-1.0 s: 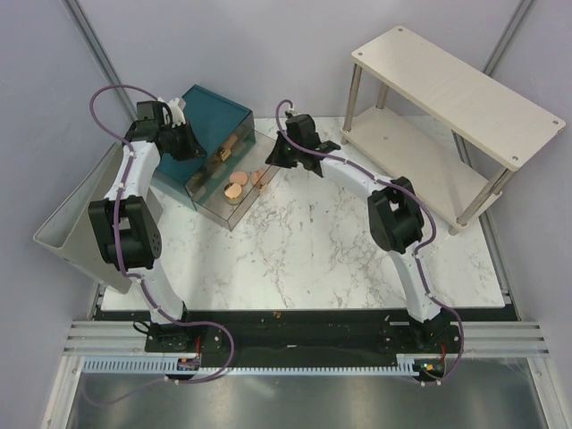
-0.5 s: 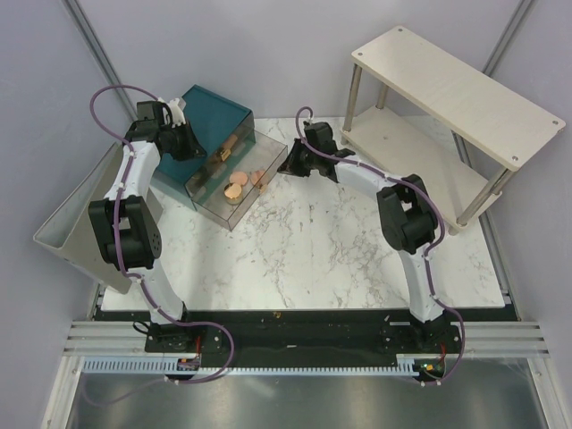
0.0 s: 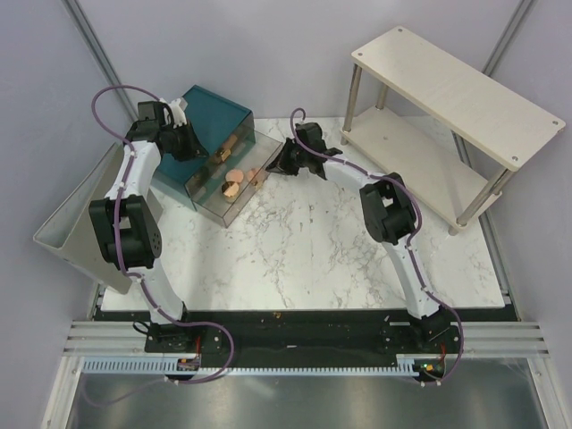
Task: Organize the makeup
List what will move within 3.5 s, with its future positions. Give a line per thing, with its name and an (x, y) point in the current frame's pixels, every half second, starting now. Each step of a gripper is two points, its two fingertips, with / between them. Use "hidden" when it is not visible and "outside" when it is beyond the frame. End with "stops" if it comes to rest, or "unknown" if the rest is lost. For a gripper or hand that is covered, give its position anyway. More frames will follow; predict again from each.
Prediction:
clear organizer drawer: (230, 174) (218, 167) (207, 161) stops
robot's left gripper: (207, 155)/(209, 155) (207, 155)/(209, 155) (207, 155)/(209, 155) (207, 155)/(208, 154) (202, 156)/(204, 155) (215, 144)/(238, 144) (256, 185)/(276, 191) (259, 194)/(278, 200)
robot's right gripper: (267, 170)/(267, 170) (239, 165)/(239, 165) (235, 167)/(235, 167) (233, 168)/(233, 168) (273, 156)/(273, 156) (314, 171)/(328, 171) (350, 218)/(379, 216) (365, 238)/(392, 240)

